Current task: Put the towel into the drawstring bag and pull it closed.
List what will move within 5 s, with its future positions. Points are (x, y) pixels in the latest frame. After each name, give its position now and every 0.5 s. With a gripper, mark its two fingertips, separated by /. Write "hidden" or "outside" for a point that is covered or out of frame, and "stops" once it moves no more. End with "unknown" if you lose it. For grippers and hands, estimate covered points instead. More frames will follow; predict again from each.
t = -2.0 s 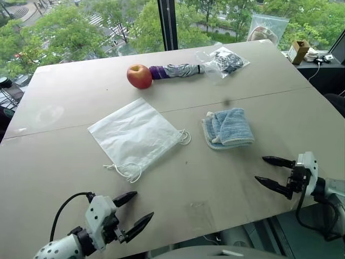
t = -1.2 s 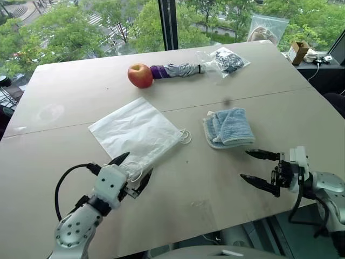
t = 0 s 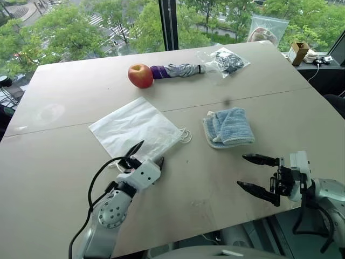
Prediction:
white drawstring bag: (135, 137) (132, 132) (129, 126) (127, 122) (131, 116) (134, 112) (132, 112) (131, 113) (135, 110) (142, 100) (149, 90)
folded blue towel: (229, 129) (229, 129) (229, 129) (229, 129) (229, 129) (228, 129) (224, 129) (220, 130) (211, 129) (193, 125) (175, 121)
left gripper: (144, 140)/(164, 156) (135, 136)/(156, 151) (128, 131)/(148, 146) (131, 131)/(143, 140) (138, 122)/(141, 124) (138, 108)/(141, 110) (136, 107)/(140, 110) (137, 107)/(140, 110) (143, 107)/(146, 109) (155, 111)/(157, 113) (166, 115)/(169, 117)
right gripper: (242, 156)/(237, 182) (242, 156)/(237, 182) (242, 155)/(236, 181) (242, 148)/(234, 173) (241, 126)/(228, 145) (244, 112)/(225, 119) (230, 117)/(216, 128) (223, 122)/(216, 131) (214, 123)/(211, 127) (195, 120)/(193, 123) (177, 117)/(175, 119)

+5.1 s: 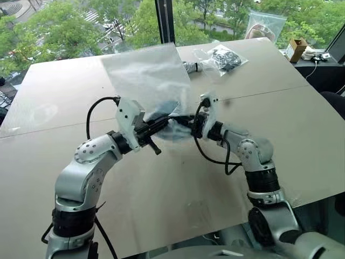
white drawstring bag: (150, 88) (157, 88) (164, 102) (170, 115) (170, 115) (171, 114) (172, 113) (181, 111) (190, 109) stops
folded blue towel: (171, 120) (177, 116) (180, 119) (183, 121) (184, 122) (185, 122) (186, 121) (188, 120) (197, 113) (200, 112) (200, 112)
left gripper: (169, 115)/(171, 118) (173, 110)/(176, 112) (175, 102)/(179, 104) (177, 97)/(181, 99) (178, 99)/(182, 101) (179, 100)/(183, 102) (179, 102)/(183, 103) (184, 108)/(188, 110) (180, 121)/(187, 129) (186, 130)/(195, 141) (187, 133)/(194, 140)
right gripper: (173, 116)/(171, 118) (179, 110)/(177, 113) (180, 106)/(178, 110) (185, 105)/(182, 109) (212, 116)/(203, 122) (218, 118)/(207, 122) (232, 113)/(229, 115) (266, 89)/(263, 90) (281, 83)/(278, 84) (278, 83)/(275, 84) (276, 84)/(273, 86)

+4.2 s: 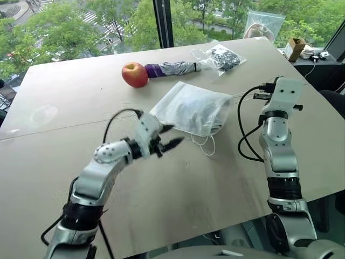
white drawstring bag: (192, 109) (192, 109) (192, 108) (192, 108) (191, 105) (188, 98) (184, 71) (182, 67) (185, 76) (190, 101) (191, 129)
folded blue towel: (201, 112) (200, 112) (200, 112) (199, 112) (192, 108) (187, 100) (182, 74) (180, 74) (184, 88) (189, 107) (191, 128)
left gripper: (175, 126)/(184, 138) (193, 133)/(202, 143) (183, 133)/(189, 139) (173, 132)/(175, 134) (116, 121)/(119, 122) (70, 101)/(73, 101) (25, 29)/(29, 29) (14, 3)/(20, 4) (28, 24)/(34, 24) (42, 98)/(47, 97) (130, 124)/(138, 127)
right gripper: (280, 83)/(277, 84) (277, 84)/(274, 85) (276, 85)/(273, 86) (275, 86)/(272, 87) (287, 93)/(284, 94) (306, 86)/(303, 86) (334, 25)/(331, 25) (341, 0)/(336, 1) (333, 20)/(327, 21) (325, 73)/(321, 74) (243, 124)/(235, 131)

